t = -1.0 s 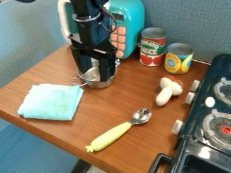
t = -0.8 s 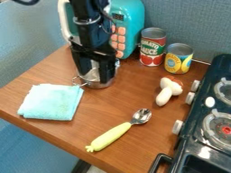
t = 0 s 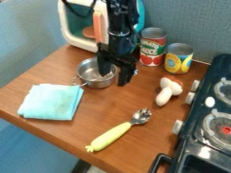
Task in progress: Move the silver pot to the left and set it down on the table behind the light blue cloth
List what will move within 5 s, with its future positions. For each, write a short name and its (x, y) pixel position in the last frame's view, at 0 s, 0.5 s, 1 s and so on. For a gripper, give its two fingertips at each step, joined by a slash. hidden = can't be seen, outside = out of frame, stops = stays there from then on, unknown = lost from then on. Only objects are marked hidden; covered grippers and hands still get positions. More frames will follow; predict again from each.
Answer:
silver pot: (96, 73) (96, 73) (96, 73) (96, 73) (95, 74) (93, 76) (84, 72) (67, 66) (58, 60) (61, 66) (60, 68)
black robot gripper: (104, 75)/(122, 86) (103, 75)/(122, 85) (99, 73)/(117, 83) (100, 76)/(116, 85) (104, 82)/(115, 88) (107, 85)/(110, 87) (99, 80)/(103, 82) (83, 73)/(87, 75) (73, 67)/(76, 68) (74, 71)/(80, 72) (69, 62)/(83, 64)

